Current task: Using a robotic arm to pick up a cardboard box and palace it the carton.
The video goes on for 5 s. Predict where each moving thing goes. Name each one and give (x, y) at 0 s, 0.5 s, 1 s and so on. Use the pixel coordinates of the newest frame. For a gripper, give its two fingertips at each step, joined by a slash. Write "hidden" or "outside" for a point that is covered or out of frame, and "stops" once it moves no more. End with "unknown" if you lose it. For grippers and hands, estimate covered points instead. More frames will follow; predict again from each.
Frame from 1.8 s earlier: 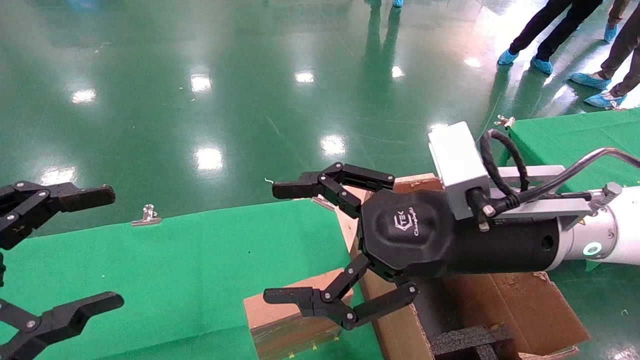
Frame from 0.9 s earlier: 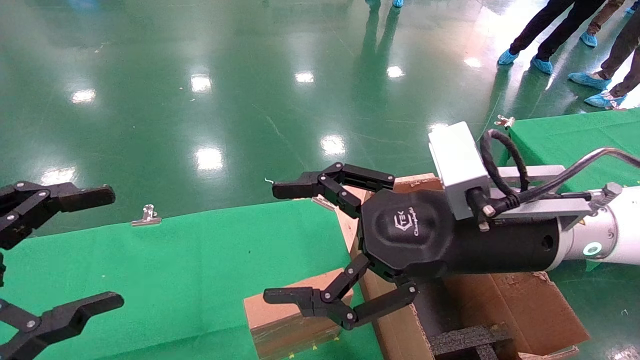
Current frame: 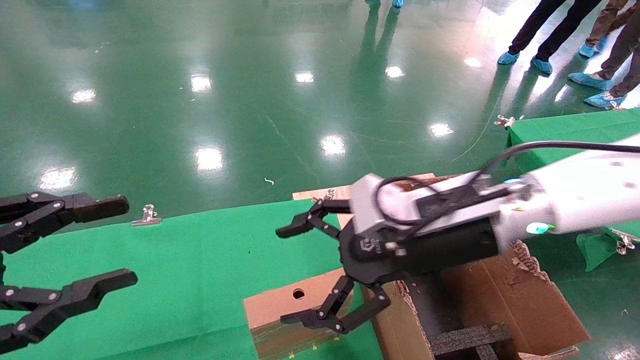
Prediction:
small cardboard box with a hole: (298, 316) (298, 316) (298, 316) (298, 316) (298, 311) (300, 285) (302, 260) (307, 220) (352, 161) (430, 174) (467, 200)
robot's left gripper: (51, 293)/(44, 220) (61, 268)/(58, 235) (62, 254)/(61, 247) (62, 254)/(61, 247) (61, 267)/(58, 236) (52, 291)/(46, 221) (40, 308)/(34, 213) stops
robot's right gripper: (289, 319)/(282, 254) (306, 325)/(293, 273) (330, 325)/(307, 281) (332, 326)/(307, 284) (329, 324)/(308, 288) (323, 319)/(311, 298) (317, 298)/(311, 286) (325, 199)/(322, 187) (363, 144)/(361, 133) (459, 160)/(459, 150) (483, 183)/(483, 174)

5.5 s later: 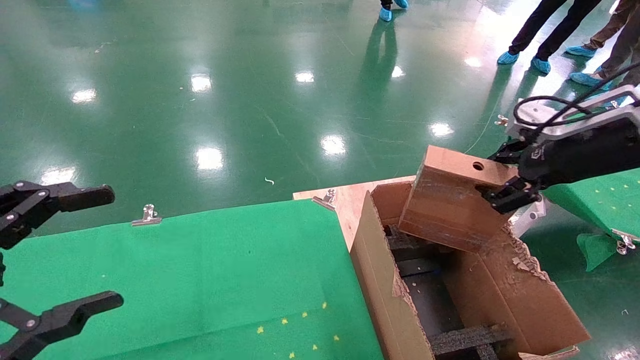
small cardboard box with a hole: (457, 199) (477, 216) (497, 231) (504, 231) (507, 239) (507, 245) (502, 253) (492, 260) (485, 269) (482, 277) (479, 283)
robot's right gripper: (481, 180)/(483, 172) (490, 208)/(495, 202) (511, 211)/(518, 207) (513, 212)/(521, 209) (520, 223)/(529, 222) (520, 231)/(529, 230) (513, 237)/(522, 236) (499, 245)/(507, 243) (491, 260)/(499, 258) (486, 275)/(493, 274) (481, 285)/(488, 284)

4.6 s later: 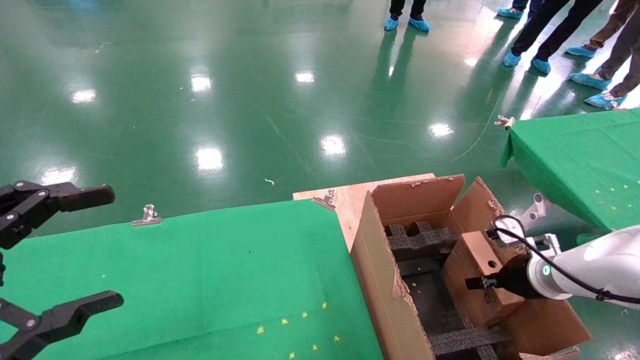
small cardboard box with a hole: (481, 279) (478, 284) (477, 286) (468, 288) (462, 290) stops
robot's right gripper: (485, 278)/(492, 277) (480, 286)/(487, 285) (478, 288)/(488, 286) (473, 281)/(493, 277) (457, 231)/(488, 227) (416, 167)/(450, 165) (395, 161)/(428, 158) (355, 194)/(384, 182) (312, 227)/(336, 202) (277, 259)/(292, 210) (268, 287)/(272, 206)

